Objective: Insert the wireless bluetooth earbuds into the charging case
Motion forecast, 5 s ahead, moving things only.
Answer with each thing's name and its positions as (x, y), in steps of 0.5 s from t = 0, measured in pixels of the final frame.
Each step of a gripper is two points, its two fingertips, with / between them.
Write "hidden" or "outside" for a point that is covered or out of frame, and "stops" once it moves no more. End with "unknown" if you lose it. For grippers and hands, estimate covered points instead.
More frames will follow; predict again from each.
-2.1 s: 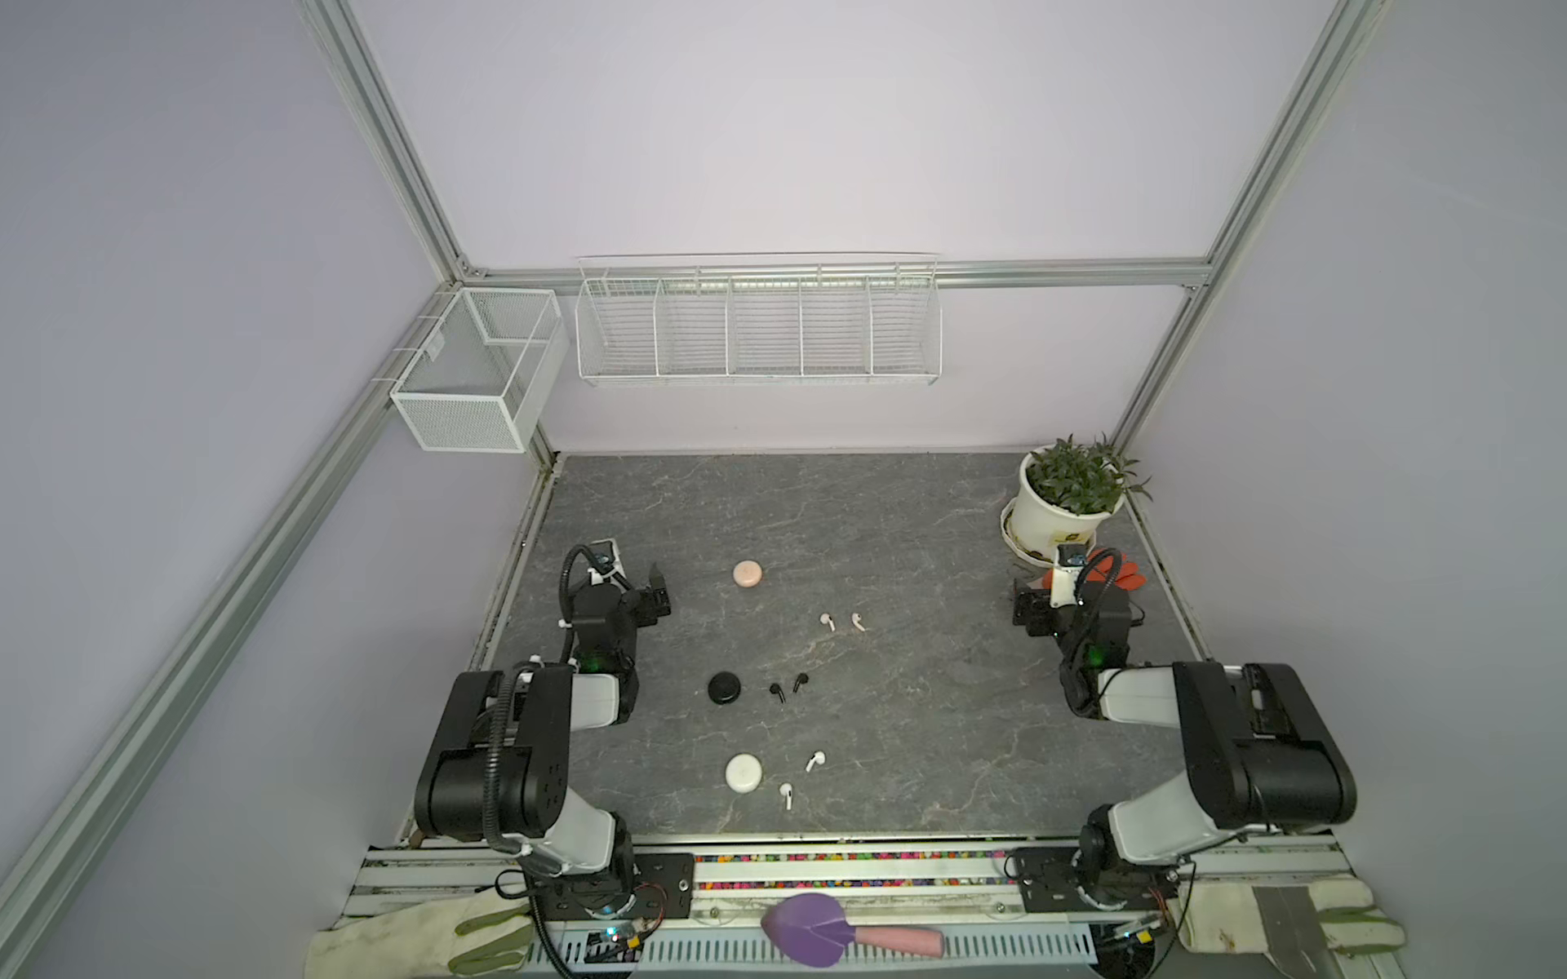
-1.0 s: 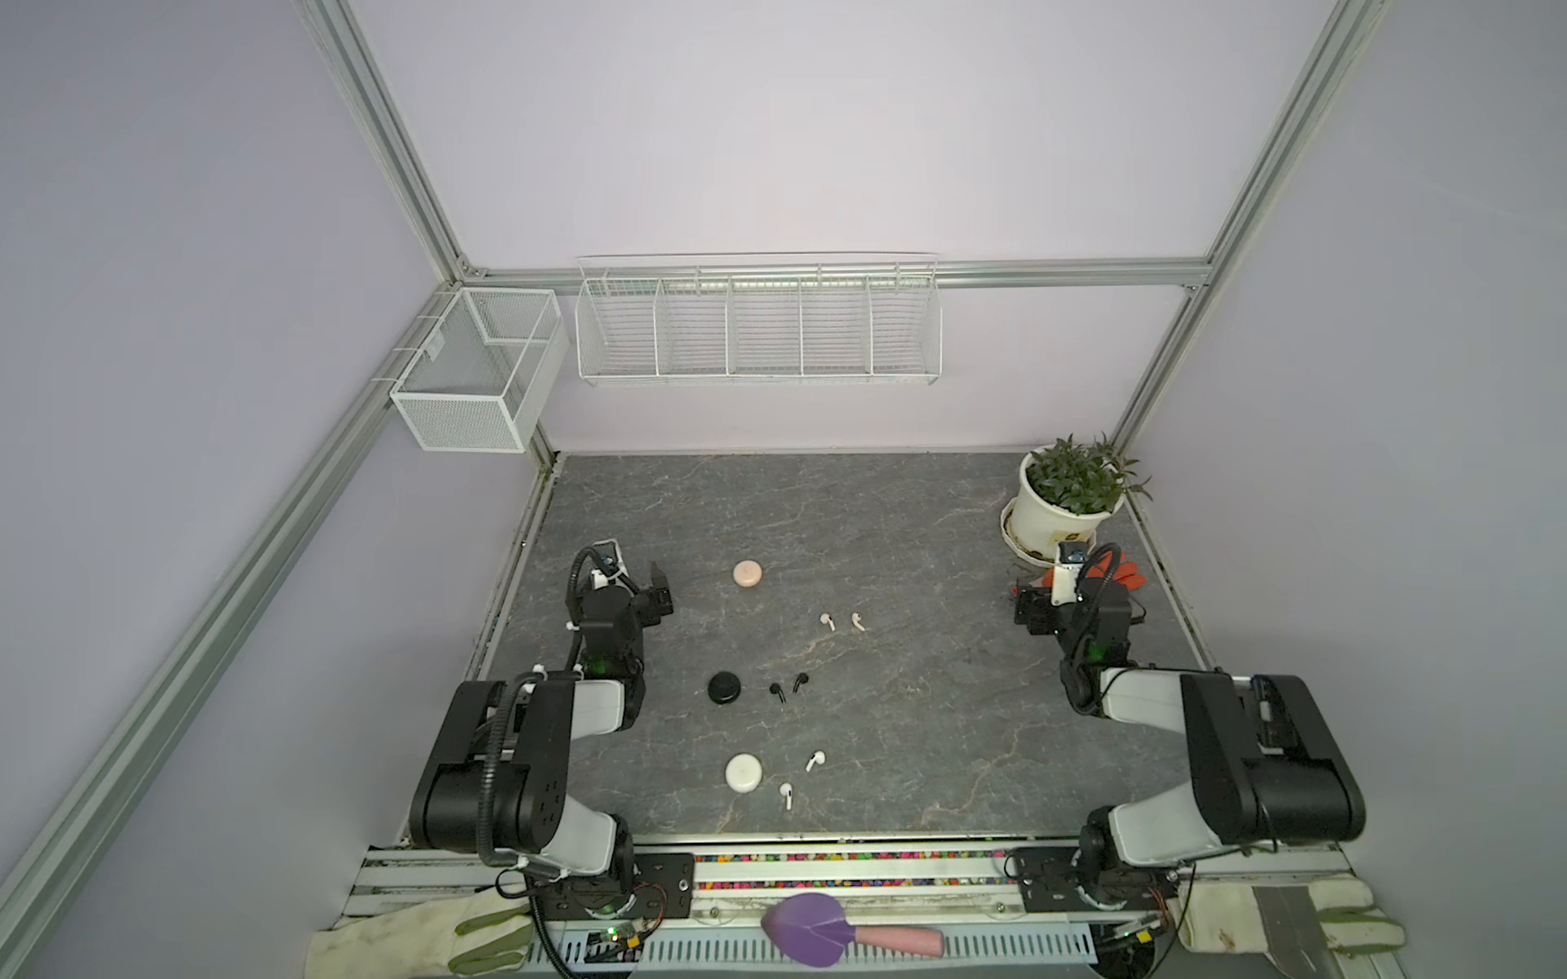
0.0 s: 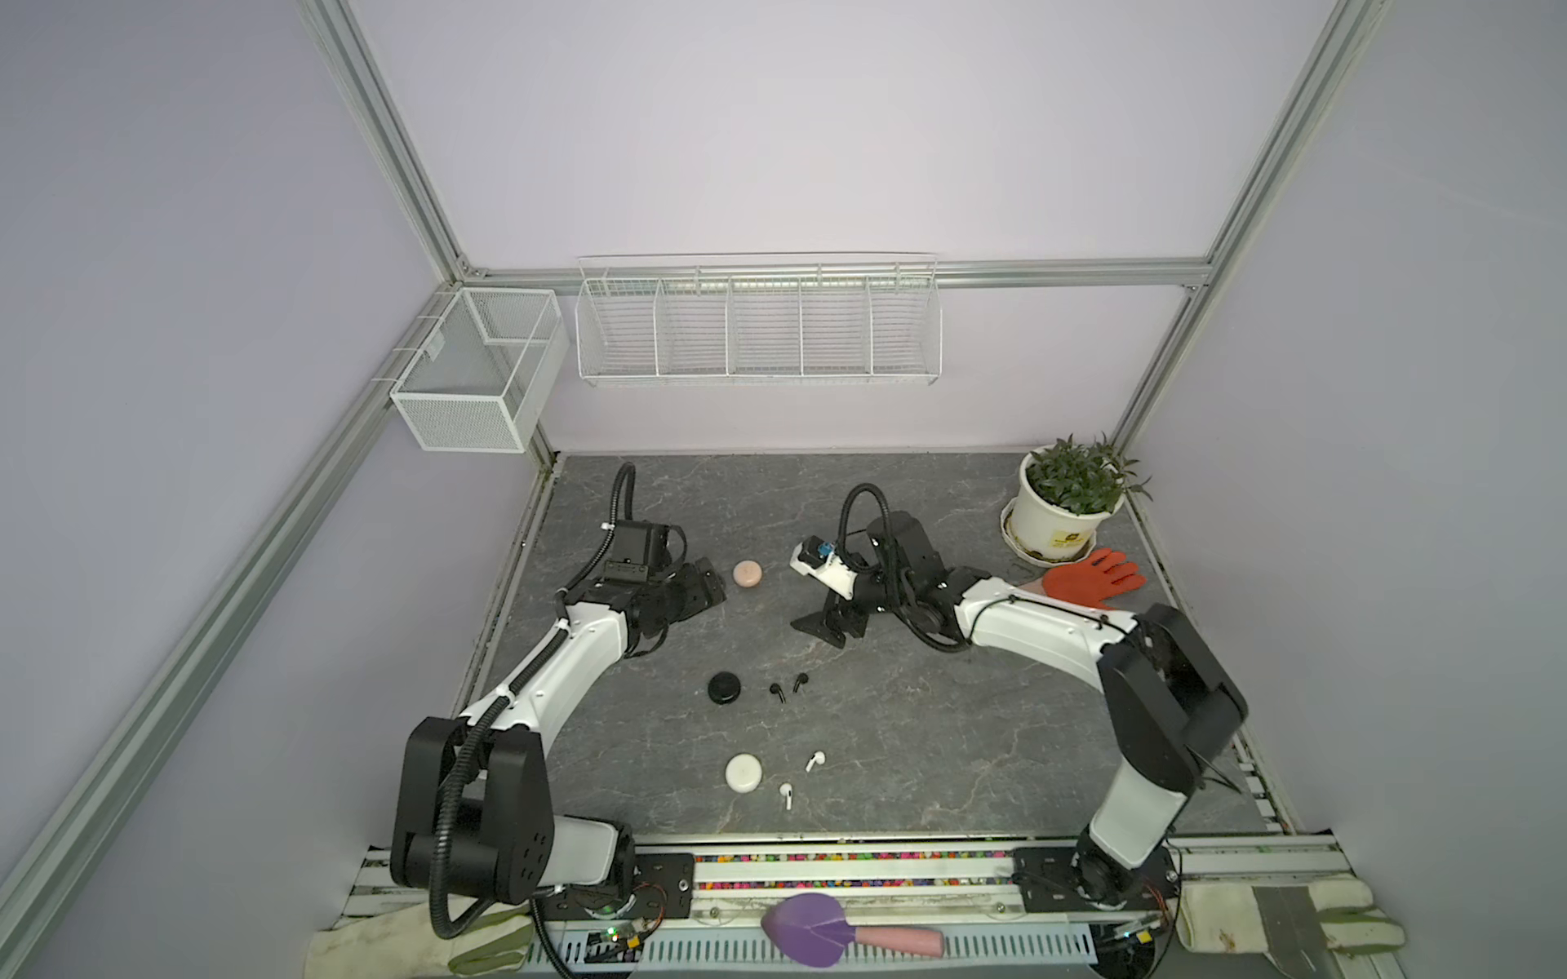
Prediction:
left gripper: (722, 600)/(708, 565) (708, 593)/(690, 561) (710, 597)/(690, 565) (709, 606)/(690, 576) (708, 611)/(687, 580) (708, 611)/(686, 581) (716, 580)/(695, 554) (744, 523)/(725, 501) (763, 540)/(743, 516) (776, 561)/(757, 539) (767, 588)/(749, 563)
right gripper: (835, 646)/(793, 624) (770, 600)/(747, 577) (736, 591)/(727, 566) (735, 596)/(725, 571) (750, 605)/(735, 581) (772, 605)/(751, 586) (779, 586)/(761, 570) (795, 589)/(780, 574) (802, 586)/(787, 571) (807, 593)/(788, 578) (811, 607)/(785, 589)

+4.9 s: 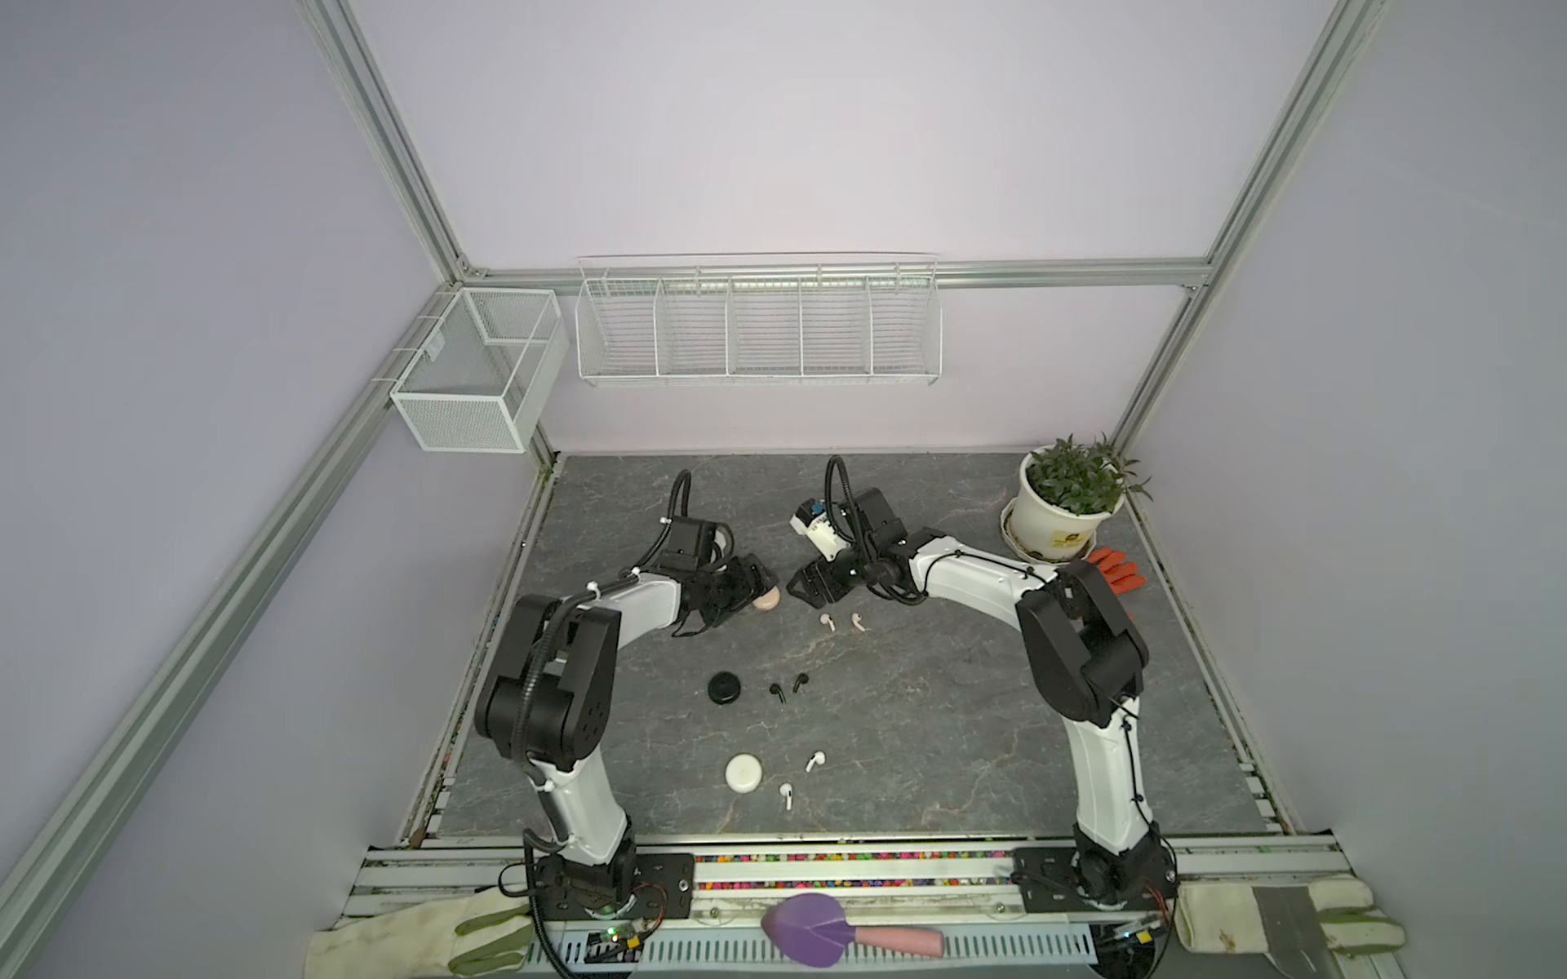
pink charging case: (766, 597) (764, 595) (761, 595) (761, 595) (761, 595) (765, 599) (776, 598) (792, 619) stops
left gripper: (774, 585)/(757, 560) (739, 600)/(720, 575) (737, 600)/(717, 575) (735, 601)/(716, 577) (735, 602)/(713, 578) (733, 602)/(710, 580) (756, 629)/(730, 611) (785, 648)/(766, 635) (792, 642)/(775, 629) (795, 635)/(778, 620) (796, 630)/(780, 617)
right gripper: (813, 607)/(788, 587) (803, 609)/(774, 597) (791, 612)/(761, 607) (789, 614)/(761, 610) (786, 612)/(757, 610) (788, 616)/(760, 611) (796, 609)/(771, 614) (810, 627)/(789, 636) stops

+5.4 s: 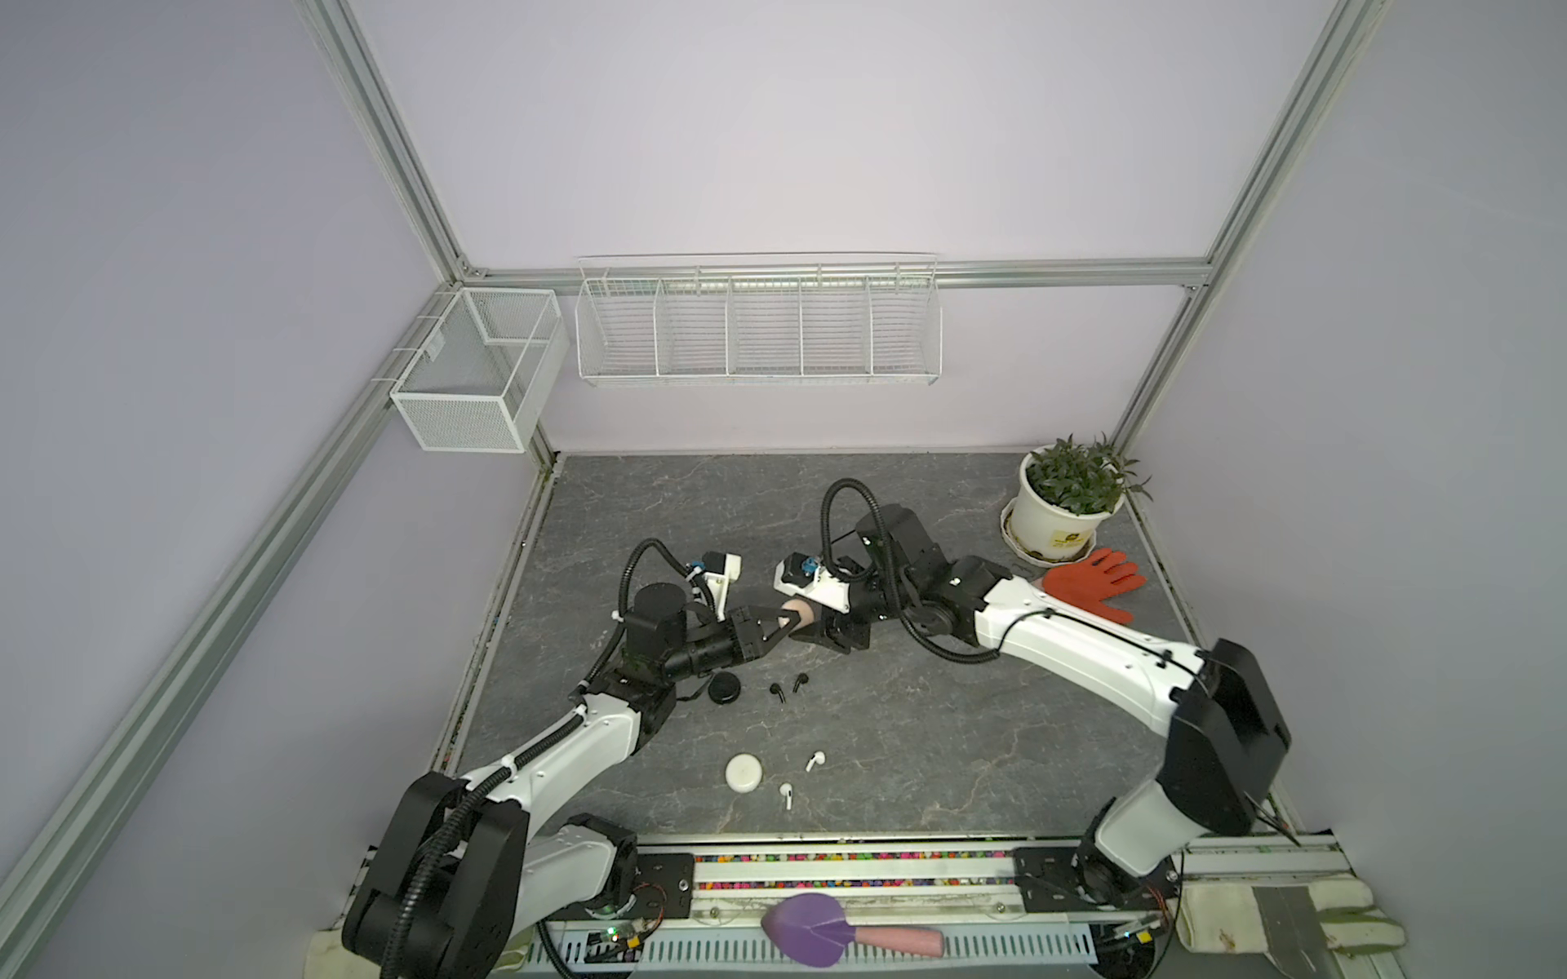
pink charging case: (798, 614) (813, 600) (827, 585) stops
left gripper: (796, 627)/(781, 614) (810, 613)/(798, 601) (825, 600)/(814, 588) (825, 595)/(815, 583) (823, 601)/(811, 589) (824, 610)/(806, 587) (837, 619)/(815, 595) (836, 612)/(813, 589) (834, 605)/(810, 584) stops
right gripper: (813, 619)/(796, 631) (825, 603)/(819, 603) (837, 586)/(842, 574) (837, 585)/(847, 570) (827, 587)/(837, 576) stops

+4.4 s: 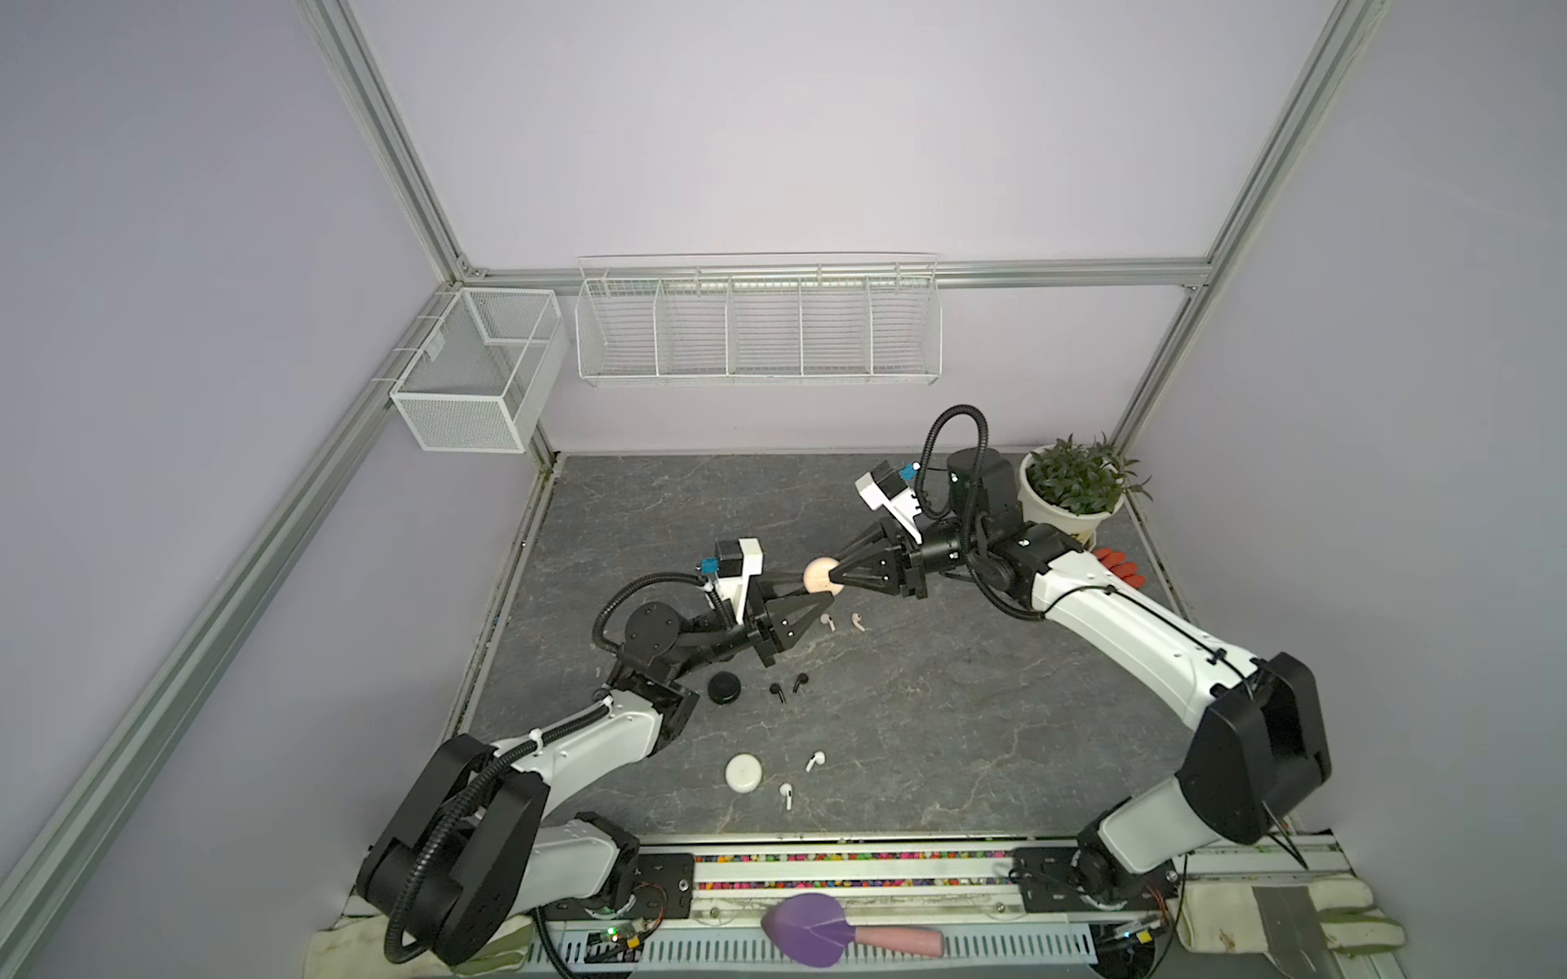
right gripper: (830, 575)/(840, 563) (827, 576)/(836, 564) (823, 577)/(833, 565) (825, 576)/(830, 549) (832, 581)/(841, 542) (837, 595)/(854, 556) (830, 607)/(835, 568) (826, 603)/(832, 564) stops

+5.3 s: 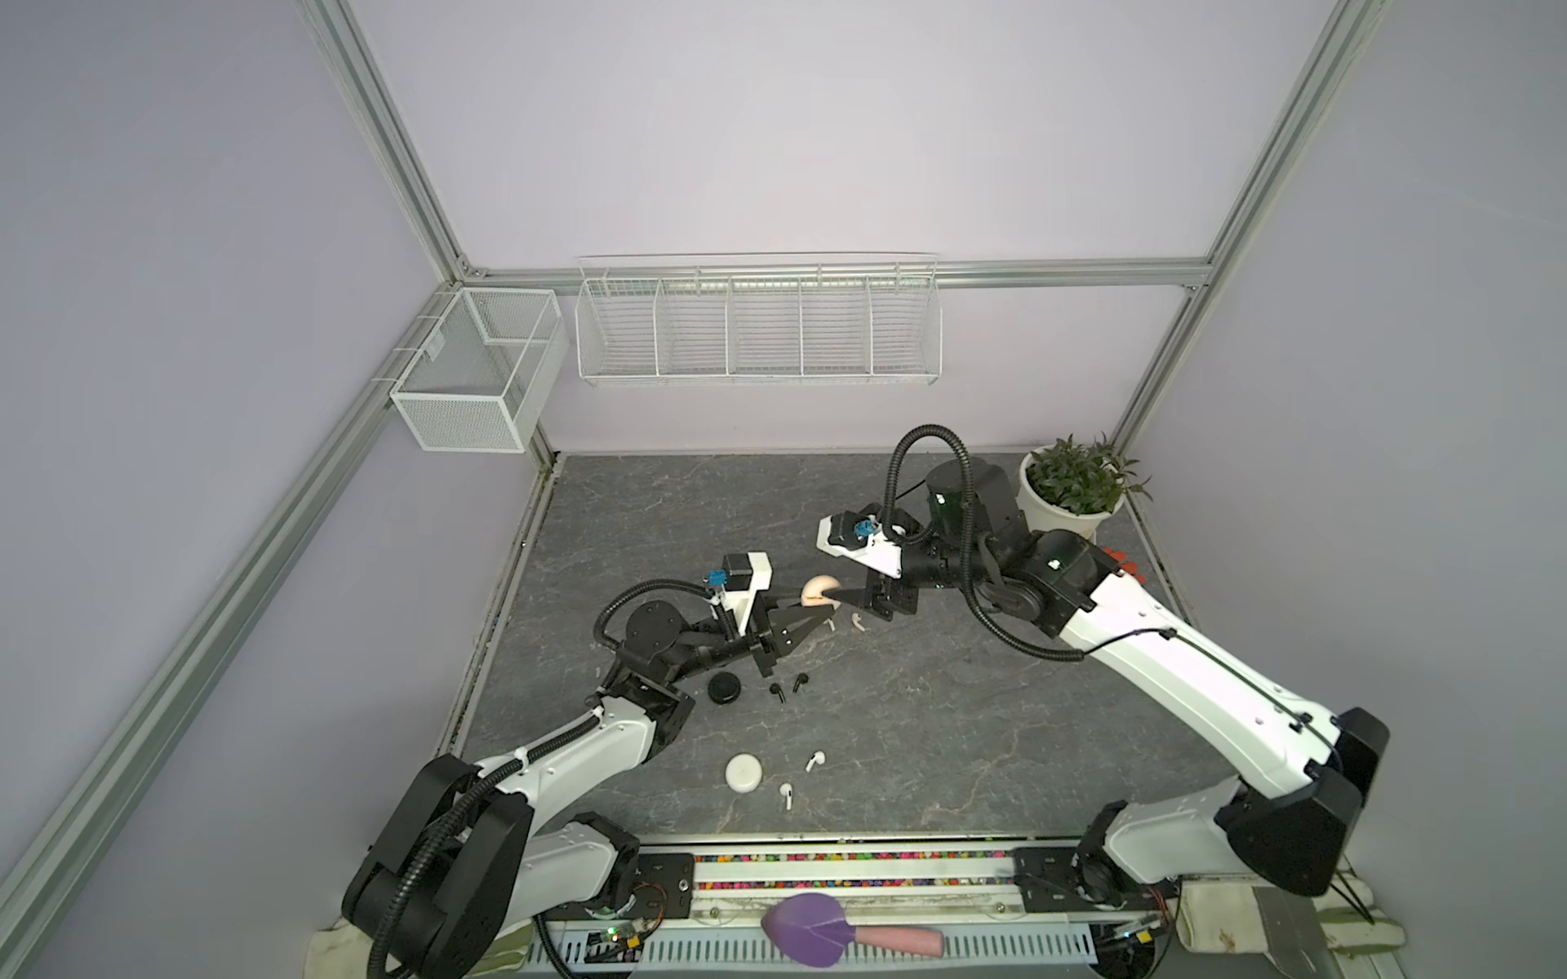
pink charging case: (820, 595) (820, 592) (823, 600) (803, 605) (793, 617) (792, 619) (790, 619) (788, 618) (786, 617) (783, 617) (798, 605)
left gripper: (832, 612)/(815, 602) (832, 612)/(815, 602) (835, 619)/(815, 609) (817, 624)/(796, 615) (808, 636)/(786, 627) (808, 639)/(786, 627) (807, 638)/(785, 627) (805, 637)/(783, 627) (803, 636)/(781, 627) (801, 636)/(779, 627) (813, 622)/(793, 612)
right gripper: (825, 592)/(835, 548) (820, 590)/(830, 543) (813, 573)/(828, 531) (834, 602)/(826, 575) (832, 627)/(813, 607) (826, 634)/(810, 615) (824, 636)/(811, 618) (822, 635)/(812, 620) (820, 634)/(813, 622) (823, 619)/(815, 609) (869, 580)/(862, 570)

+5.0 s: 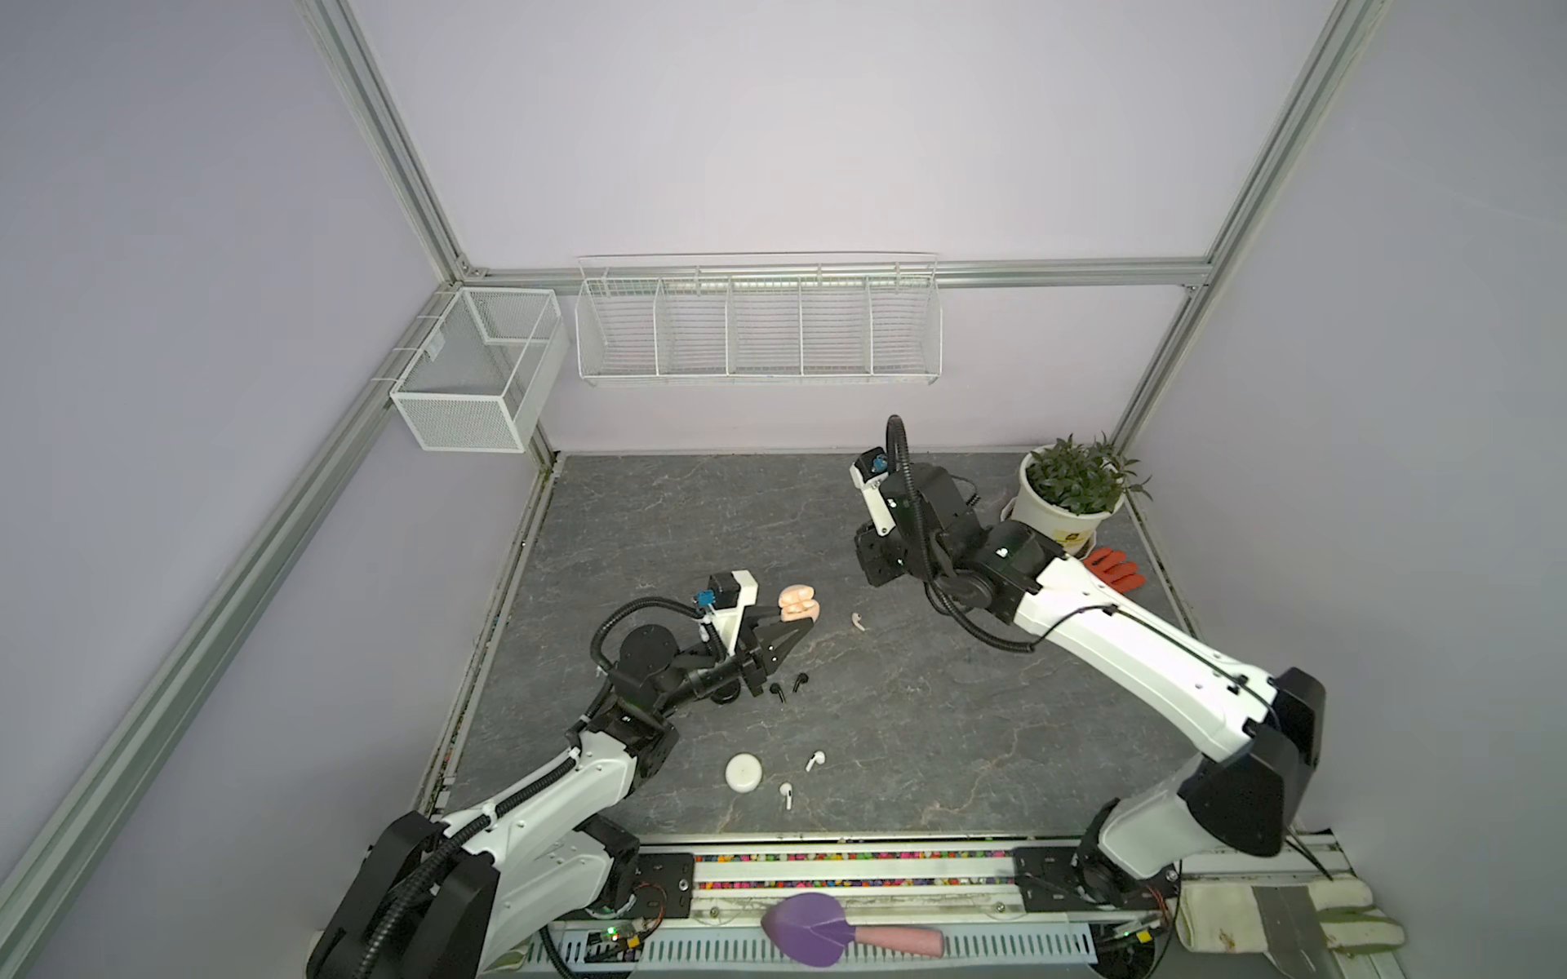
right gripper: (869, 580)/(862, 570) (843, 589)/(836, 576) (828, 589)/(821, 577) (818, 586)/(811, 574) (810, 590)/(806, 578) stops

